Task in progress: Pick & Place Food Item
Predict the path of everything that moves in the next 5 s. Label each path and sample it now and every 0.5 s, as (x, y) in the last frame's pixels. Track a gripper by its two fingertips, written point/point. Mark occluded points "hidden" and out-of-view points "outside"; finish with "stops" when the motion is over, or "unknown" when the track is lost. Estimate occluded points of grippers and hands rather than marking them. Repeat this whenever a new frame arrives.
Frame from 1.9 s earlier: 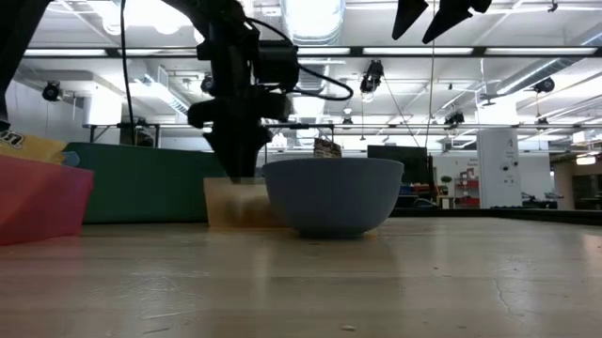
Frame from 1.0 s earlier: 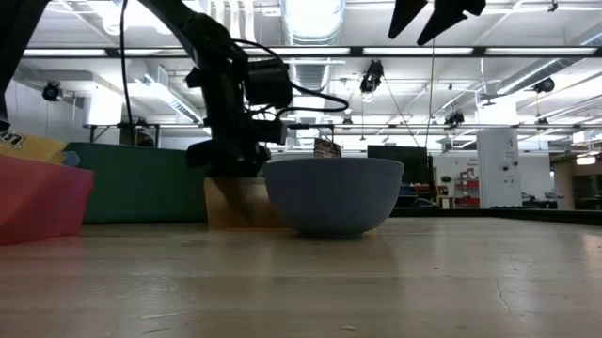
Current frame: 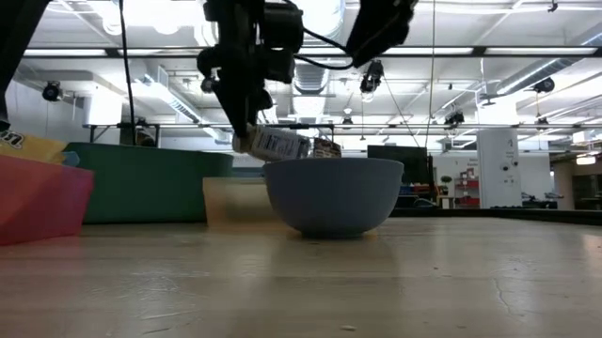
white-labelled spice jar: (272, 144) (271, 103) (291, 44) (289, 45) (290, 35) hidden hidden hidden (285, 9) (286, 73) (272, 109)
robot's left gripper: (249, 142)/(242, 137) (248, 104)/(241, 97) (265, 54)/(259, 40) (265, 54)/(259, 39) (267, 50)/(260, 29) (277, 22)/outside outside outside (276, 9)/outside (278, 70)/(279, 57) (257, 106)/(265, 99)
robot's right gripper: (347, 54)/(355, 66) (307, 53)/(317, 69) (289, 39)/(301, 60) (290, 37)/(296, 51) (292, 32)/(298, 45) outside outside outside outside/(321, 0) outside outside

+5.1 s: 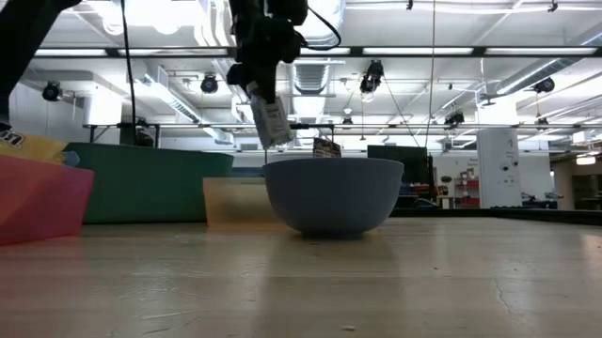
white-labelled spice jar: (269, 116) (273, 146) (276, 172) (275, 183) (273, 188) (273, 188) (273, 188) (273, 188) (271, 188) stops
robot's left gripper: (260, 109)/(268, 101) (266, 136)/(274, 132) (269, 159)/(277, 157) (266, 175)/(274, 174) (270, 171)/(282, 169) (247, 138)/(257, 133) (230, 179)/(241, 179) (232, 191)/(244, 193) (225, 186)/(236, 188) (219, 176)/(228, 176) (227, 176)/(236, 172)

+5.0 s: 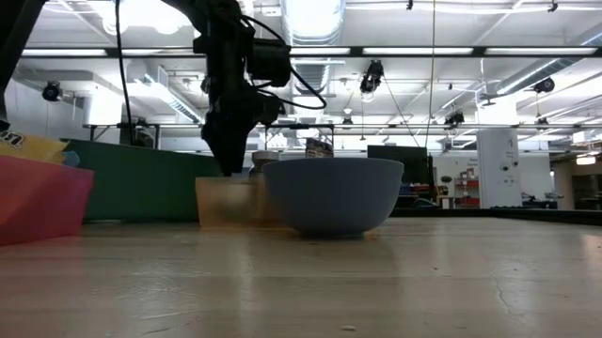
translucent orange bin: (282, 203) (282, 203) (301, 203) (324, 204) (324, 204) (325, 204) (325, 204) (325, 204) (325, 203) (324, 203) (314, 203)
brown printed food packet: (320, 179) (320, 179) (330, 181) (342, 184) stops
robot's left gripper: (227, 176)/(236, 172) (188, 158)/(194, 151) (180, 181)/(176, 180) (235, 183)/(236, 182) (264, 154)/(270, 150) (264, 182)/(272, 180) (264, 186)/(274, 185) (259, 189)/(281, 187) (261, 197)/(277, 196) (262, 200)/(277, 201) (257, 215)/(272, 215)

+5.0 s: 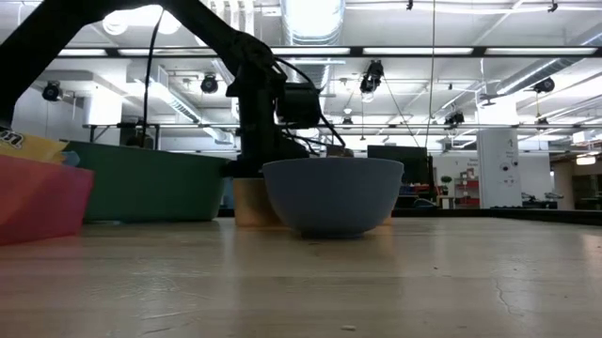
robot's left gripper: (256, 216)/(270, 217) (264, 215)/(269, 215) (270, 205)/(270, 205) (279, 185)/(284, 184) (280, 203)/(300, 199) (280, 206)/(301, 202) (274, 211)/(295, 208) (277, 211)/(290, 209) (275, 213)/(295, 211) (277, 216)/(298, 214) (278, 218)/(296, 216)

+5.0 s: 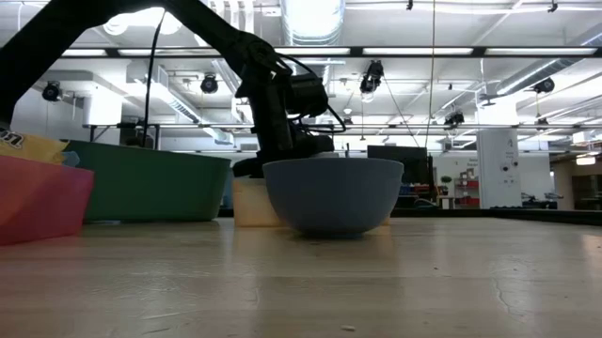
green herb jar: hidden hidden (285, 200) (285, 165) (285, 122) hidden (301, 213) stops
blue bowl: (333, 196) (333, 196) (333, 196) (333, 196) (333, 196) (310, 170) (320, 164) stops
robot's left gripper: (278, 218)/(296, 216) (278, 216)/(292, 215) (262, 195)/(274, 193) (262, 169)/(272, 163) (257, 131)/(264, 118) (270, 60)/(270, 60) (263, 69)/(263, 69) (257, 91)/(256, 90) (254, 88)/(253, 78) (253, 25)/(254, 10) (255, 47)/(254, 31)
robot's right gripper: outside outside outside outside (362, 5)/(353, 33) (325, 7)/(319, 40) outside/(331, 39) outside/(339, 42) outside/(355, 35) outside outside/(377, 4)

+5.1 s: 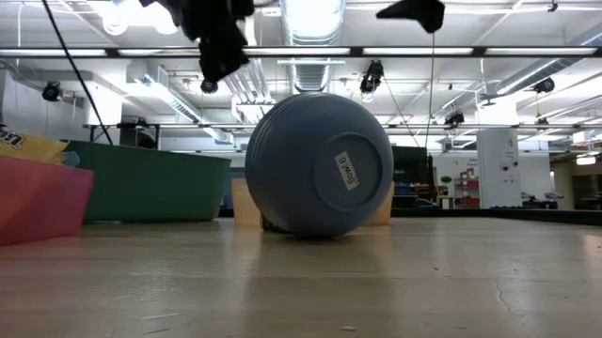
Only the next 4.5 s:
green herb jar: (300, 214) (300, 214) (300, 214) (300, 214) (299, 214) (295, 187) (290, 143) (303, 46) (295, 14) (285, 0)
blue bowl: (319, 165) (319, 165) (319, 165) (319, 165) (335, 165) (380, 176) (439, 193) (452, 194) stops
robot's left gripper: (248, 63)/(245, 47) (260, 132)/(249, 127) (294, 149)/(263, 150) (301, 196)/(265, 204) (292, 215)/(271, 221) (284, 215)/(265, 219) (279, 157)/(265, 157) (292, 68)/(289, 53) (286, 35)/(285, 17) (281, 17)/outside
robot's right gripper: outside/(375, 10) outside/(375, 32) outside/(379, 32) outside/(377, 28) outside/(377, 21) outside/(377, 19) outside/(375, 22) outside/(342, 28) outside/(325, 14) outside/(310, 13)

